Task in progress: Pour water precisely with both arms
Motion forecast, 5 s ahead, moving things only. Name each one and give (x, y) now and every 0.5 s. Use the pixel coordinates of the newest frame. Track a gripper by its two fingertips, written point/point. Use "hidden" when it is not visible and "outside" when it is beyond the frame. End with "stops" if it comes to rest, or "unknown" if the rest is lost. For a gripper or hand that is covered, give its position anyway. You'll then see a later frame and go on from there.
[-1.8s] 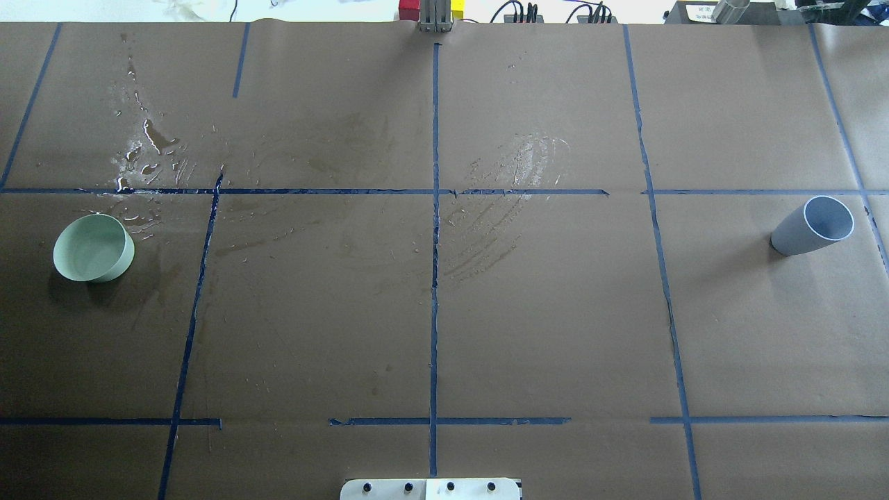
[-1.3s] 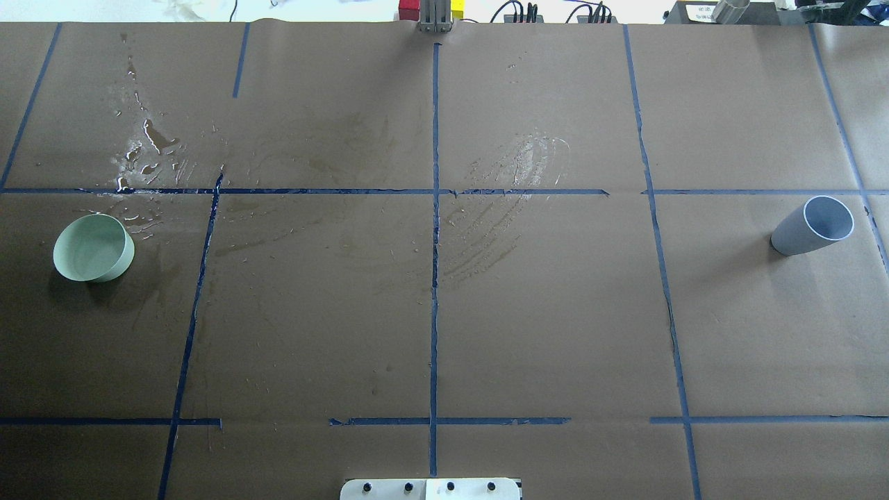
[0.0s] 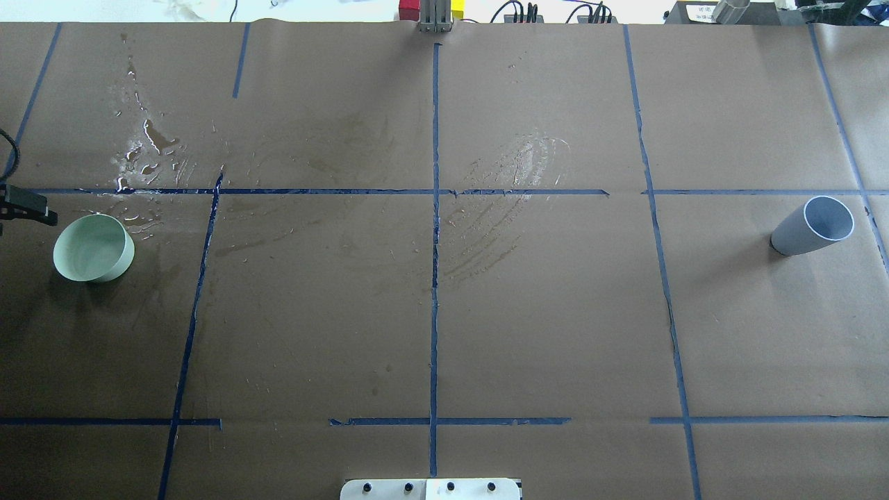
pale green bowl: (93, 249) (93, 249) (93, 249) (96, 248) (110, 243) (159, 231) (275, 214) (359, 224) (385, 230) (411, 237) (431, 242)
robot's left gripper: outside/(50, 221) (25, 253)/(74, 244) (40, 256)/(80, 249) (64, 253)/(69, 252) (78, 254)/(79, 254) (136, 229)/(137, 229) (262, 225)/(264, 224) (365, 242)/(366, 242) (401, 250)/(403, 250) (398, 252)/(399, 252) (387, 255)/(408, 248)

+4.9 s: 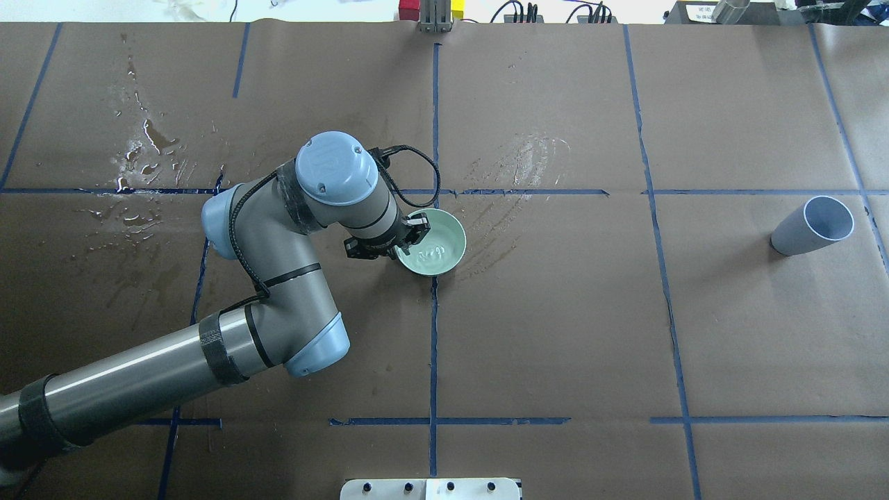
robot's left gripper: (391, 255)/(404, 250) (358, 249)/(404, 233) (262, 227)/(317, 220) (189, 211)/(247, 212) (195, 211)/(253, 210) (199, 212)/(257, 210) stops
robot's right gripper: outside outside outside outside (864, 205)/outside (838, 233)/outside (846, 240)/outside (817, 251)/(874, 249) (797, 268)/(852, 268) (783, 257)/(838, 258) (771, 250)/(825, 251)

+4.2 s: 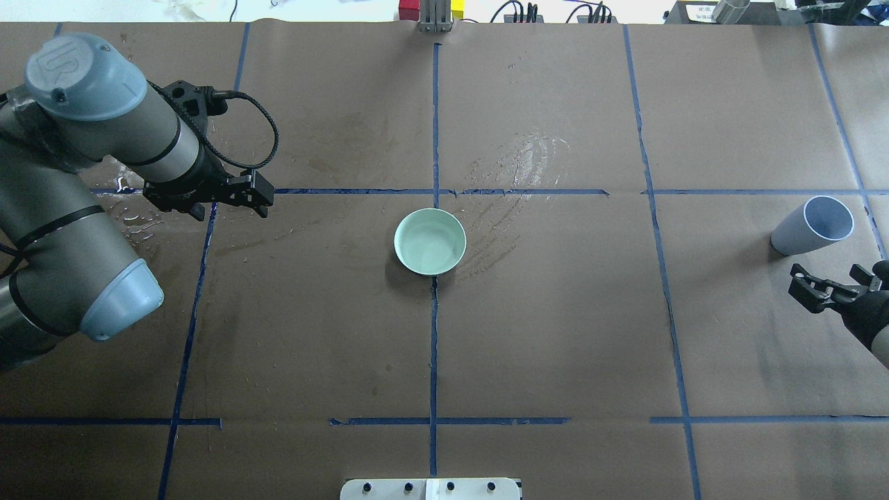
tall blue cup: (811, 226) (811, 226) (811, 225) (810, 224) (812, 223) (810, 220) (803, 216) (809, 216) (814, 215) (812, 209) (785, 195)
robot's right gripper: (792, 266)/(847, 267) (776, 253)/(830, 254) (769, 249)/(823, 250) (764, 242)/(818, 243) (778, 234)/(833, 236) (781, 220)/(837, 224) (771, 211)/(825, 216) (779, 210)/(834, 215) (783, 206)/(836, 210) (785, 202)/(835, 206) (762, 193)/(815, 189)

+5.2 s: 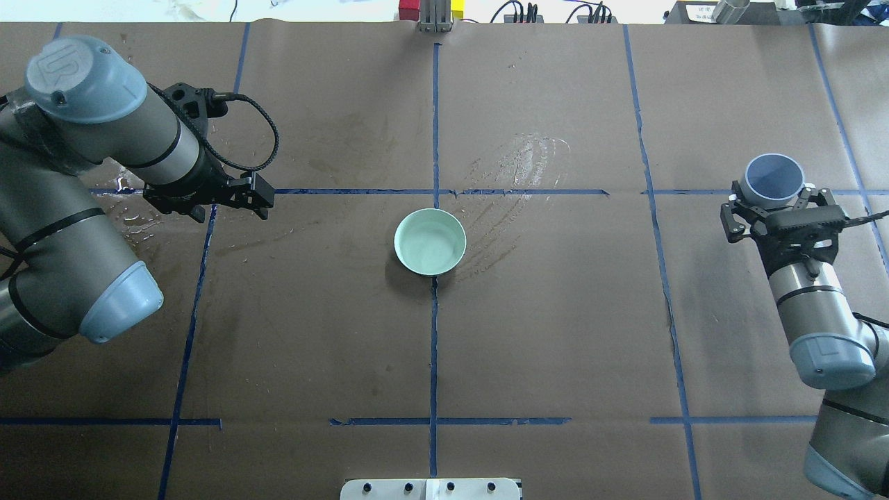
tall blue cup: (767, 186) (694, 176) (621, 165) (549, 154) (521, 170) (494, 186) (486, 193) (489, 195) stops
robot's right gripper: (735, 183)/(789, 175) (667, 167)/(719, 152) (614, 167)/(664, 148) (531, 161)/(578, 137) (494, 180)/(535, 152) (481, 198)/(516, 170) (470, 200)/(498, 171) (473, 200)/(491, 169) (479, 200)/(490, 168) stops

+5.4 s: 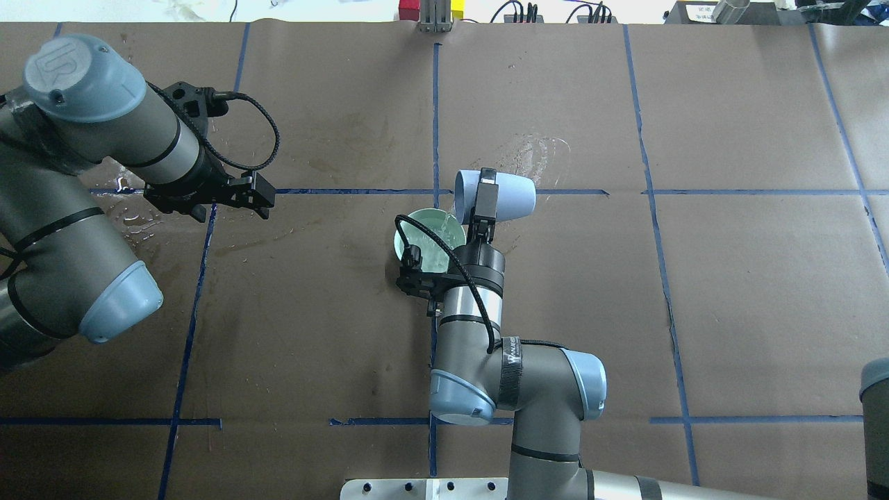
tall blue cup: (495, 196) (491, 195) (489, 194) (466, 193) (464, 192) (545, 169) (660, 164) (726, 166) (785, 177) (837, 199) (833, 206)
robot's right gripper: (482, 200)/(489, 169) (481, 200)/(488, 168) (473, 197)/(485, 165) (449, 200)/(480, 169) (447, 197)/(494, 174) (518, 177)/(570, 161) (623, 169)/(677, 157) (709, 171)/(765, 162) (762, 180)/(814, 179) (805, 194)/(855, 195) (804, 201)/(853, 201)

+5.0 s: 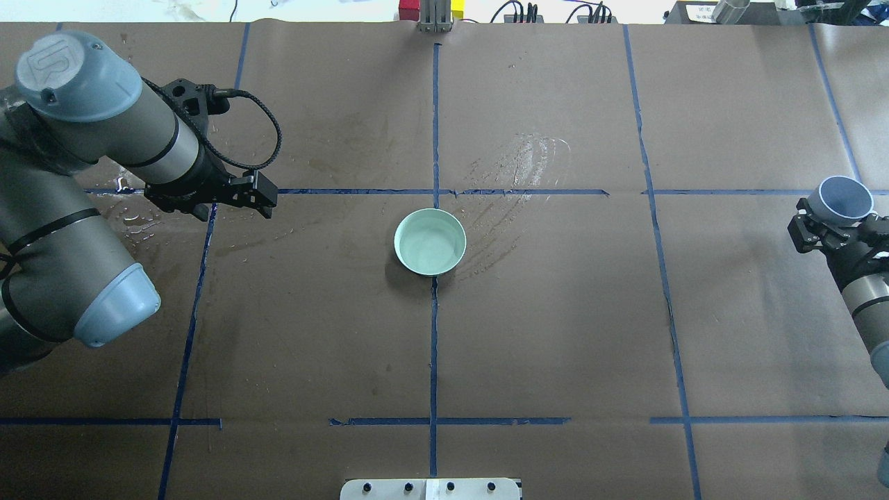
tall blue cup: (832, 207) (825, 209) (817, 211) (810, 212) (807, 218) stops
robot's right gripper: (802, 201)/(851, 202) (788, 208)/(836, 208) (779, 206)/(826, 208) (777, 205)/(824, 207) (775, 207)/(828, 209) (780, 203)/(834, 205) (789, 193)/(843, 197) (791, 184)/(846, 187) (797, 163)/(854, 164) (840, 124)/outside (870, 125)/outside

